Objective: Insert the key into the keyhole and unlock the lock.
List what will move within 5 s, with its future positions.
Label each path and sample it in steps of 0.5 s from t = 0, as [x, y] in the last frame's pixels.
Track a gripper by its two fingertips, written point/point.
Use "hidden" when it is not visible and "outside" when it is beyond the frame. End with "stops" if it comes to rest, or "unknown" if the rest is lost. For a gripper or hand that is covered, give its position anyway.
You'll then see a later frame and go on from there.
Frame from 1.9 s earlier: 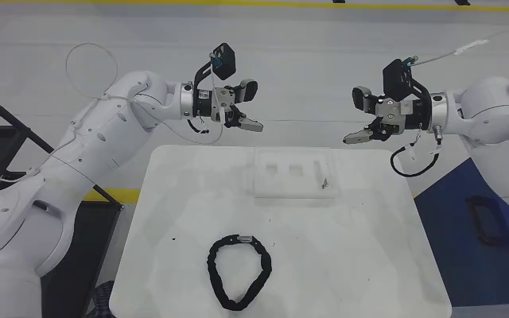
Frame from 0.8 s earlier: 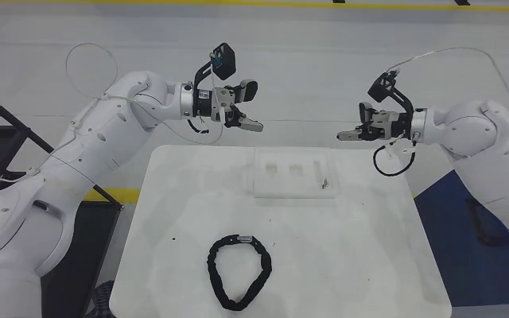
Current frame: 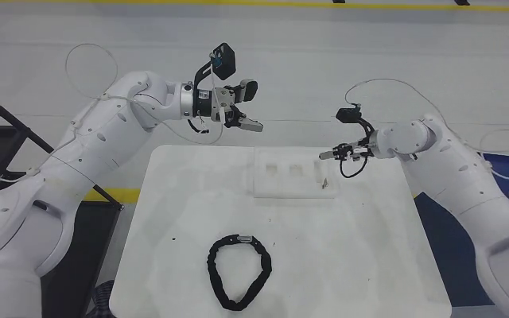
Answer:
small metal key: [324, 184] [324, 184] [324, 184] [324, 184] [324, 184] [324, 184] hidden hidden hidden [320, 172] [321, 171]
robot's right gripper: [318, 157]/[348, 153] [305, 171]/[338, 170] [305, 171]/[338, 171] [304, 183]/[338, 178] [308, 186]/[336, 180] [317, 184]/[328, 182] [318, 187]/[324, 186] [322, 186]/[322, 186] [323, 178]/[324, 178] [313, 171]/[313, 171] [319, 166]/[319, 166]

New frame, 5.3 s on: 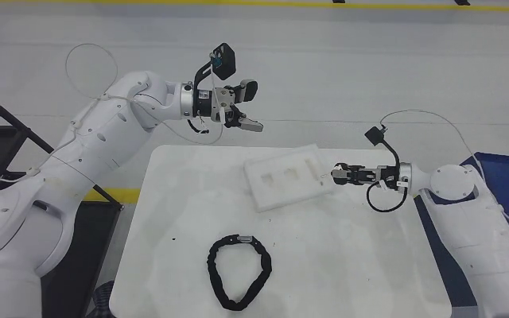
robot's left gripper: [257, 88]/[263, 131] [257, 88]/[263, 131] [255, 99]/[261, 141] [248, 144]/[250, 184] [250, 176]/[246, 217] [250, 181]/[246, 223] [251, 191]/[244, 235] [241, 208]/[232, 254] [242, 212]/[237, 259] [244, 214]/[241, 258] [247, 233]/[247, 236]

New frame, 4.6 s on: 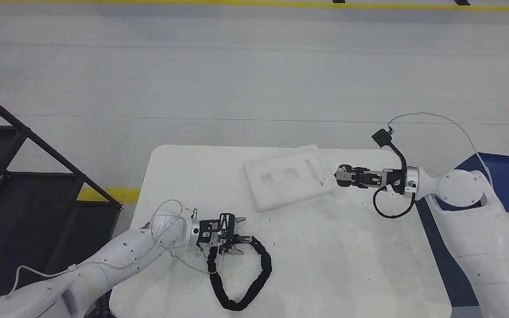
small metal key: [333, 176] [333, 176] [333, 176] [333, 176] [333, 176] [333, 176] [333, 176] [348, 194] [348, 194] [344, 195] [338, 197]
black chain lock: [239, 272] [239, 269] [241, 262] [249, 270] [272, 262] [267, 232] [279, 206] [281, 209] [279, 210] [292, 208] [303, 204]
robot's left gripper: [244, 216]/[242, 256] [249, 233]/[249, 234] [255, 226]/[255, 228] [267, 248]/[266, 250] [280, 259]/[279, 261] [286, 216]/[285, 218] [292, 190]/[292, 192] [292, 190]/[292, 192] [292, 190]/[292, 192] [308, 190]/[308, 192] [320, 187]/[320, 189]
robot's right gripper: [334, 175]/[334, 175] [334, 175]/[334, 175] [334, 175]/[334, 175] [334, 175]/[334, 175] [334, 175]/[334, 175] [334, 175]/[334, 175] [334, 174]/[334, 174] [350, 194]/[350, 194] [351, 195]/[351, 195] [346, 191]/[346, 191] [338, 197]/[339, 197]

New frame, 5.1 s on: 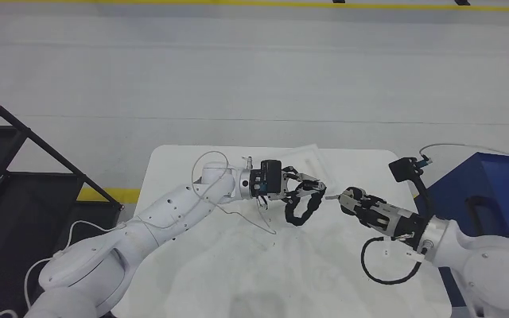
small metal key: [337, 197] [336, 191] [334, 186] [333, 186] [332, 187] [331, 188] [331, 192] [330, 192] stops
robot's right gripper: [338, 197]/[339, 196] [339, 189]/[340, 189] [335, 185]/[336, 185] [334, 187]/[334, 187] [332, 189]/[332, 189] [330, 192]/[331, 192] [329, 196]/[330, 196] [330, 196]/[330, 196] [329, 198]/[330, 198] [329, 200]/[329, 200] [327, 202]/[327, 202]

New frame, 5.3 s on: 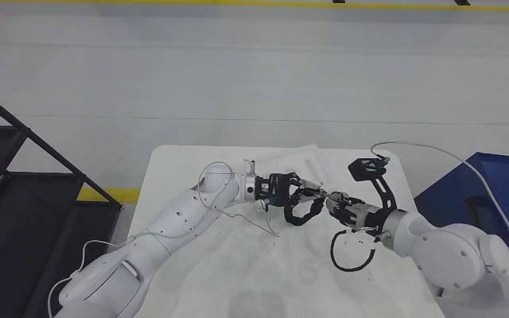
small metal key: [328, 196] [327, 194] [329, 190] [329, 190] [327, 193] [323, 196] [321, 199] [319, 202] [317, 204] [317, 203] [310, 202]
black chain lock: [305, 205] [304, 205] [303, 207] [300, 209] [294, 212] [290, 216] [289, 218] [288, 219] [290, 222] [297, 229] [291, 229]
robot's left gripper: [321, 191]/[321, 192] [322, 192]/[322, 193] [321, 185]/[321, 187] [319, 195]/[319, 196] [313, 197]/[313, 198] [309, 202]/[309, 204] [307, 205]/[307, 206] [306, 207]/[306, 208] [308, 208]/[307, 210] [309, 208]/[309, 209] [296, 205]/[296, 206]
robot's right gripper: [325, 201]/[326, 201] [323, 201]/[323, 201] [315, 204]/[354, 189] [321, 224]/[360, 194] [319, 225]/[355, 194] [325, 230]/[345, 172] [325, 211]/[332, 184] [318, 205]/[320, 196] [313, 204]/[313, 202] [312, 202]/[313, 200] [318, 214]/[343, 168]

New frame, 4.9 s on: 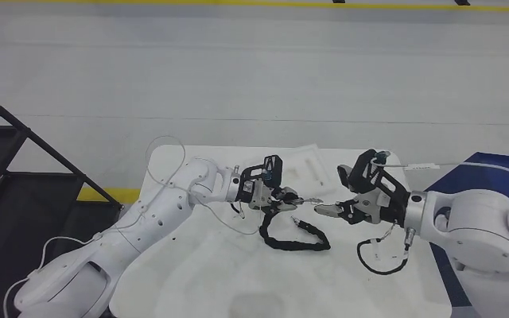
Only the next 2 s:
small metal key: [313, 200] [299, 219] [293, 232] stops
robot's left gripper: [298, 203]/[298, 205] [290, 210]/[290, 222] [284, 163]/[284, 209] [268, 121]/[270, 169] [263, 100]/[266, 148]
robot's right gripper: [315, 214]/[337, 172] [320, 213]/[346, 165] [316, 204]/[337, 154] [322, 165]/[333, 117] [322, 151]/[333, 108]

